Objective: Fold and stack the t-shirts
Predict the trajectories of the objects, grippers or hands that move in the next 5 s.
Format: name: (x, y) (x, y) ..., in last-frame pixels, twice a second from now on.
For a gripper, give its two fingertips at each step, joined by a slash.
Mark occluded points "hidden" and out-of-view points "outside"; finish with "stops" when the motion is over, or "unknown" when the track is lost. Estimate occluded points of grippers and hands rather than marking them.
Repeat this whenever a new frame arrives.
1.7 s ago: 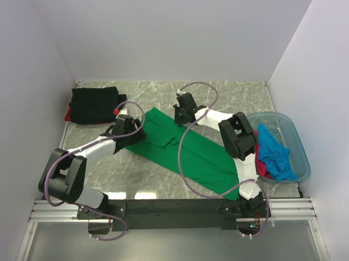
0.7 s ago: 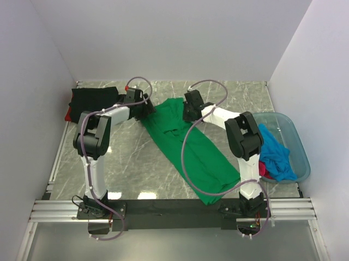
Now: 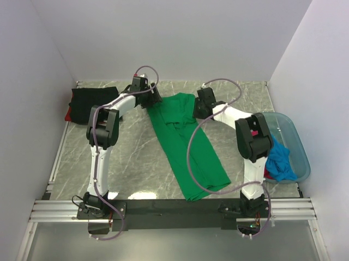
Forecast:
green t-shirt: (187, 146) (187, 146) (187, 146) (184, 146) (180, 144) stops
robot's left gripper: (152, 105)/(162, 101) (152, 103)/(163, 99) (160, 106)/(171, 103) (161, 111)/(173, 109) (165, 107)/(176, 105) (167, 103)/(179, 101) (148, 102)/(161, 99) (143, 161)/(156, 158) (144, 180)/(157, 177) (148, 187)/(160, 184) (154, 190)/(161, 189)
robot's right gripper: (193, 115)/(197, 116) (193, 136)/(199, 136) (201, 161)/(206, 161) (194, 172)/(200, 171) (181, 175)/(187, 174) (177, 173)/(183, 172) (181, 160)/(191, 159) (195, 173)/(204, 173) (197, 185)/(206, 185) (195, 190)/(204, 190) (195, 190)/(204, 191)

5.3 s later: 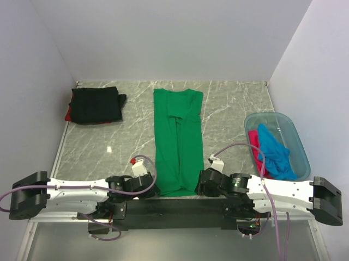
green t-shirt: (179, 142) (179, 142) (178, 138) (178, 129) (178, 124) (178, 122) (178, 121) (178, 121) (178, 123) (178, 129) (178, 132)
robot's left gripper: (157, 190)/(159, 190) (160, 189)/(160, 189) (159, 177)/(159, 177) (161, 151)/(161, 151) (160, 131)/(160, 131) (161, 122)/(161, 122) (145, 119)/(157, 116) (174, 132)/(185, 131) (175, 141)/(185, 141) (176, 147)/(187, 147) (170, 147)/(182, 149)
robot's right gripper: (196, 190)/(204, 191) (201, 191)/(201, 191) (199, 178)/(199, 178) (196, 154)/(196, 154) (195, 135)/(195, 135) (196, 126)/(196, 126) (194, 122)/(202, 122) (186, 125)/(193, 125) (189, 125)/(196, 125) (195, 121)/(203, 121) (200, 129)/(208, 129)

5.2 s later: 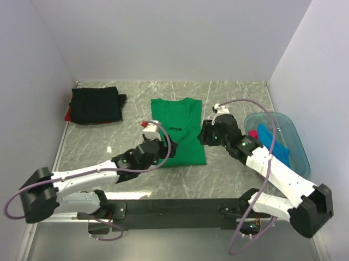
green t-shirt: (178, 133) (178, 133) (178, 133) (178, 133) (178, 133) (178, 135) (180, 146) (181, 161) (180, 173) (179, 170) (179, 168)
robot's left gripper: (164, 142)/(177, 143) (149, 156)/(161, 155) (151, 165)/(162, 163) (155, 163)/(164, 161) (157, 164)/(162, 163) (158, 165)/(158, 165) (157, 174)/(157, 174) (160, 193)/(160, 193) (160, 194)/(160, 194) (160, 178)/(160, 178) (156, 163)/(156, 163)
robot's right gripper: (198, 137)/(206, 136) (196, 159)/(204, 159) (196, 160)/(206, 159) (198, 163)/(207, 163) (197, 162)/(204, 162) (201, 165)/(201, 165) (202, 175)/(202, 175) (207, 196)/(207, 196) (209, 198)/(209, 198) (207, 173)/(207, 173) (204, 160)/(204, 160)

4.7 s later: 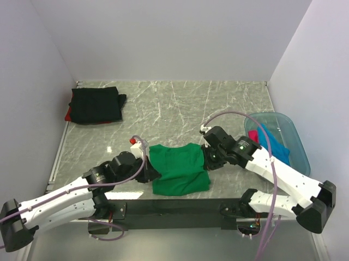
green t-shirt: (179, 170) (179, 167) (179, 165) (178, 159) (178, 158) (177, 158) (176, 157) (172, 156) (170, 155) stops
robot's left gripper: (160, 175)/(160, 175) (155, 160)/(155, 160) (155, 156)/(155, 156) (150, 150)/(154, 149) (138, 140)/(152, 137) (140, 157)/(153, 154) (141, 162)/(153, 160) (143, 165)/(155, 161) (144, 165)/(156, 161) (139, 164)/(151, 157) (151, 156)/(161, 150)
robot's right gripper: (206, 167)/(206, 167) (203, 156)/(203, 156) (201, 153)/(201, 153) (198, 145)/(200, 144) (197, 132)/(206, 130) (176, 152)/(183, 150) (180, 133)/(187, 133) (179, 157)/(186, 155) (173, 153)/(179, 152) stops

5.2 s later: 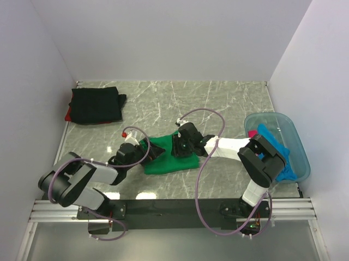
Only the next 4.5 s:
green t-shirt: (170, 154) (172, 154) (164, 147) (139, 121) (113, 97) (104, 96) (96, 96) (92, 99) stops
robot's left gripper: (154, 156)/(165, 150) (162, 156)/(165, 154) (154, 144)/(156, 144) (133, 111)/(134, 110) (111, 93)/(112, 93) (95, 95)/(96, 95) (82, 97)/(83, 97) (73, 105)/(89, 97) (75, 96)/(93, 85) (106, 125)/(125, 120)
robot's right gripper: (172, 154)/(178, 153) (172, 154)/(178, 153) (176, 155)/(185, 153) (184, 134)/(193, 133) (184, 137)/(193, 136) (183, 138)/(192, 137) (183, 139)/(192, 137) (183, 139)/(192, 138) (185, 136)/(195, 134) (199, 129)/(211, 127)

